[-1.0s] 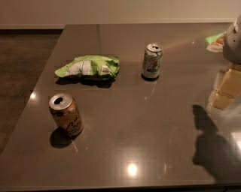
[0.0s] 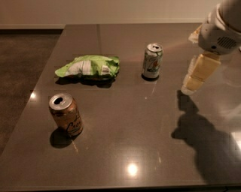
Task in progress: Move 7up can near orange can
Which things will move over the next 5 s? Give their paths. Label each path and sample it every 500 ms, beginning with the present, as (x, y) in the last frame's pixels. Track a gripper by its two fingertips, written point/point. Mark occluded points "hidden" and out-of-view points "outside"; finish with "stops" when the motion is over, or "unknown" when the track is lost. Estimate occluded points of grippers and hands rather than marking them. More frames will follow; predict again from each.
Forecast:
white and green 7up can: (152, 61) (152, 61) (152, 61) (152, 61) (152, 61) (151, 63) (149, 64) (141, 71) (132, 81) (120, 91) (108, 102)
robot gripper: (185, 92)/(190, 39) (171, 86)/(177, 42) (158, 79)/(164, 45) (148, 74)/(154, 48) (145, 72)/(150, 51) (146, 68)/(148, 54) (145, 68)/(146, 55) (139, 75)/(139, 60) (130, 87)/(128, 67) (118, 98)/(116, 77) (107, 110)/(104, 87)

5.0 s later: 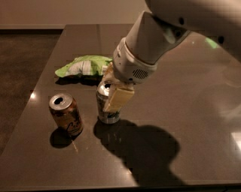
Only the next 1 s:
white and green 7up can: (108, 102) (101, 106) (97, 108)
robot gripper: (107, 110)/(104, 87) (99, 115)/(96, 91) (94, 117)/(92, 93)

